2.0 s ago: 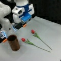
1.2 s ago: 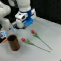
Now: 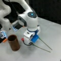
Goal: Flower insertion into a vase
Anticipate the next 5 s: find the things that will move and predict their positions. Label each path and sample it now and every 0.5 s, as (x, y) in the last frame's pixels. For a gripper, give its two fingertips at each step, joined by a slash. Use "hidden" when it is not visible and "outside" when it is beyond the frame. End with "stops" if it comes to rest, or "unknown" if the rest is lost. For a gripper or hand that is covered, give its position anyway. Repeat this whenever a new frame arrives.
red tulip: (34, 45) (34, 45) (34, 45) (34, 45) (34, 45) (34, 45) (33, 44) (32, 41) (29, 31) (26, 24) (15, 21)
gripper: (30, 43)/(35, 38) (31, 47)/(36, 42) (32, 48)/(36, 43) (33, 49)/(37, 44) (34, 48)/(37, 44) (35, 46)/(35, 46) (34, 45)/(35, 45) (33, 41)/(33, 41) (30, 33)/(30, 32) (26, 23)/(26, 23) (18, 22)/(18, 22)

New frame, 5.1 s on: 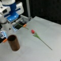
red tulip: (12, 21) (3, 22) (2, 26) (1, 28) (2, 28) (2, 29) (2, 28) (2, 28) (3, 30) (5, 32) (6, 33)
gripper: (14, 22)/(15, 22) (1, 23)/(2, 23) outside outside outside outside outside outside (0, 27)/(1, 27) (3, 31)/(4, 31) (5, 32)/(6, 32)

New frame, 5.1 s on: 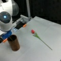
red tulip: (6, 33) (7, 32) (8, 32) (8, 33) (7, 33) stops
gripper: (6, 33)/(6, 33) (9, 35)/(10, 35) (12, 36)/(16, 33) (14, 36)/(21, 30) (22, 32)/(29, 27) (30, 30)/(36, 26) (34, 31)/(40, 27) (36, 34)/(41, 29) (37, 36)/(42, 31) (38, 38)/(42, 34) (38, 41)/(42, 37)

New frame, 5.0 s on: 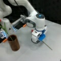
red tulip: (40, 39) (40, 39) (40, 39) (40, 39) (40, 39) (41, 39) (40, 38) (38, 33) (34, 27) (30, 22) (24, 21)
gripper: (38, 41)/(42, 37) (37, 41)/(42, 37) (38, 40)/(42, 36) (37, 41)/(41, 37) (39, 40)/(41, 38) (40, 39)/(40, 39) (40, 39)/(40, 39) (37, 33)/(38, 33) (34, 28)/(34, 27) (29, 22)/(30, 22) (26, 21)/(26, 21)

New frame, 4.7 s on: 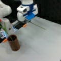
red tulip: (7, 33) (7, 33) (7, 33) (7, 33) (7, 34) (6, 35) stops
red tulip: (29, 22) (21, 21) (13, 21) (8, 23) (4, 25) (3, 28) (2, 29) (3, 28) (3, 29) (4, 29) (4, 29)
gripper: (29, 22)/(29, 22) (21, 21)/(22, 21) (14, 22)/(14, 22) (8, 24)/(8, 23) (2, 26)/(3, 26) outside outside outside outside outside/(0, 26) (1, 25)/(2, 25)

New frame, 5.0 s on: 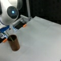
red tulip: (4, 29) (4, 28) (5, 28) (5, 28) (7, 30) (9, 31) (10, 31) (12, 31) (12, 31) stops
gripper: (1, 25)/(2, 25) (1, 24)/(2, 24) (1, 24)/(2, 24) (1, 24)/(2, 24) (5, 29)/(6, 28) (9, 31)/(10, 31) (10, 32)/(10, 32) (8, 33)/(12, 31) (7, 34)/(15, 30) (11, 30)/(19, 26) (20, 27)/(27, 23)

